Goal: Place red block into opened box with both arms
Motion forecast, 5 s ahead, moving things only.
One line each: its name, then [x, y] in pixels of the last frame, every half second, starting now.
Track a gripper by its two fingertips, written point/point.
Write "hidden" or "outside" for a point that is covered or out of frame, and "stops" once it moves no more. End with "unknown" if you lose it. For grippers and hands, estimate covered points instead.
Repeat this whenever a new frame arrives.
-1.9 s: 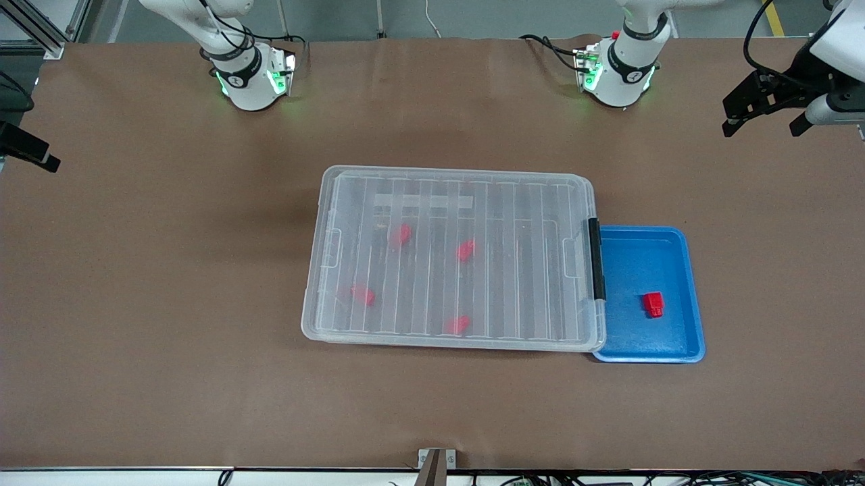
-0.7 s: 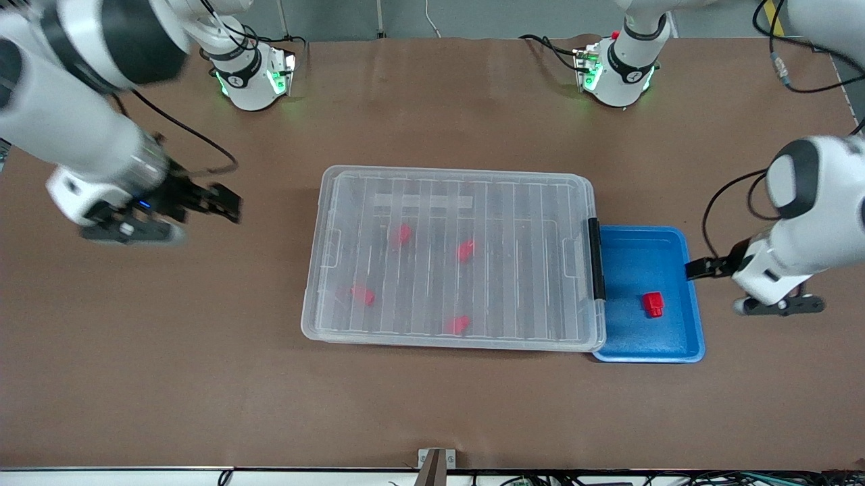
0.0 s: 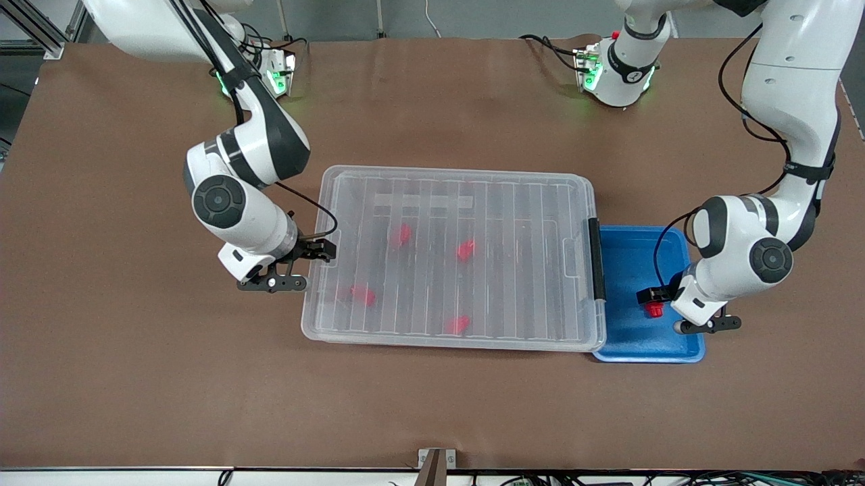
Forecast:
clear plastic lid: [453, 257] [444, 257] [420, 257] [394, 255] [363, 254] [346, 254] stops
red block: [653, 305] [656, 307] [663, 313] [664, 309] [609, 288] [553, 274] [534, 273] [514, 262] hidden [510, 259] [510, 257]
robot's left gripper: [641, 301]/[674, 298] [637, 304]/[657, 302] [644, 309]/[656, 307] [660, 302]/[674, 299] [592, 281]/[607, 279] [532, 261]/[547, 258] [517, 268]/[531, 267] [501, 255]/[514, 256] [499, 255]/[517, 257] [516, 264]/[555, 265] [540, 249]/[586, 245]
robot's right gripper: [285, 259]/[325, 258] [279, 258]/[320, 257] [251, 260]/[292, 259] [225, 253]/[266, 254] [187, 253]/[229, 252] [155, 252]/[198, 250] [143, 254]/[187, 252] [87, 238]/[137, 246] outside/[40, 173] outside/[46, 173] outside/[49, 171]

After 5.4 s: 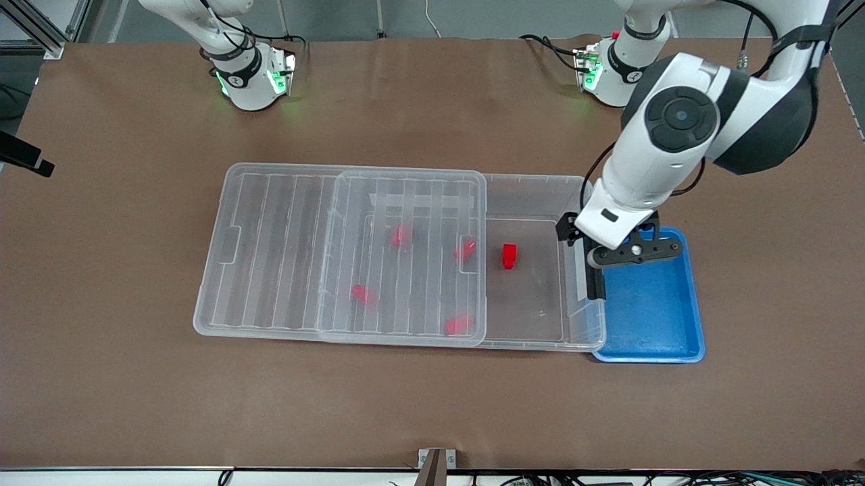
clear plastic lid: [346, 254] [346, 254] [346, 254] [346, 254] [351, 254] [367, 254] [406, 257] [429, 257] [439, 257] stops
robot's left gripper: [569, 241]/[617, 235] [603, 233]/[655, 228] [636, 216]/[694, 212] [668, 203]/[729, 203] [723, 188]/[785, 191] [743, 159]/[806, 162] [743, 148]/[806, 151] [739, 142]/[802, 146] [746, 141]/[809, 143] stops
robot's right gripper: outside/[51, 171] outside/[51, 171] [27, 183]/[67, 183] [167, 237]/[168, 237] [201, 235]/[202, 235] [231, 235]/[231, 235] [270, 238]/[270, 238] [291, 241]/[292, 241] [299, 241]/[300, 241] [200, 231]/[224, 231] [40, 156]/[90, 164]

